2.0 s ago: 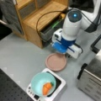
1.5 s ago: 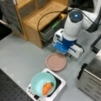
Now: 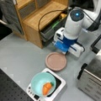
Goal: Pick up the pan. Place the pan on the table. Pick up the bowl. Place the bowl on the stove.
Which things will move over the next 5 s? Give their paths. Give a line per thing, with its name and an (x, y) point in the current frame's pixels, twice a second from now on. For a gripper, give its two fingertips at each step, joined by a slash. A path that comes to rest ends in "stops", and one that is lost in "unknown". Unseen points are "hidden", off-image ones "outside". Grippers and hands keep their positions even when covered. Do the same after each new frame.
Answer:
pink pan with white handle: (58, 59) (57, 56) (56, 53) (53, 51) (50, 49) (48, 47) (46, 45) (40, 40) (29, 34) (19, 35) (13, 39)
gripper: (64, 50)/(67, 52) (64, 47)/(67, 49) (63, 43)/(65, 44) (60, 41)/(63, 43) (58, 39)/(60, 41) (56, 36)/(59, 38) (55, 34)/(57, 36) (51, 30)/(54, 32) (39, 23)/(41, 25) (30, 25)/(32, 27) (24, 29)/(26, 30)

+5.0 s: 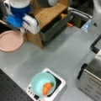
pink pan with white handle: (13, 39) (12, 47) (13, 54) (14, 59) (15, 61) (17, 63) (18, 64) (20, 66) stops
gripper: (24, 29)/(26, 30) (22, 37)/(25, 39) (23, 43)/(25, 45) (24, 50)/(26, 51) (25, 52)/(27, 53) (27, 54)/(29, 55) (28, 54)/(30, 56) (27, 54)/(30, 57) (25, 51)/(33, 59) (25, 50)/(34, 57) (26, 45)/(34, 53)

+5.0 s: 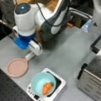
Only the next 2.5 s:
gripper: (26, 45)/(34, 53) (28, 40)/(37, 48) (32, 36)/(42, 44) (38, 35)/(47, 43) (46, 36)/(56, 45) (49, 34)/(59, 43)

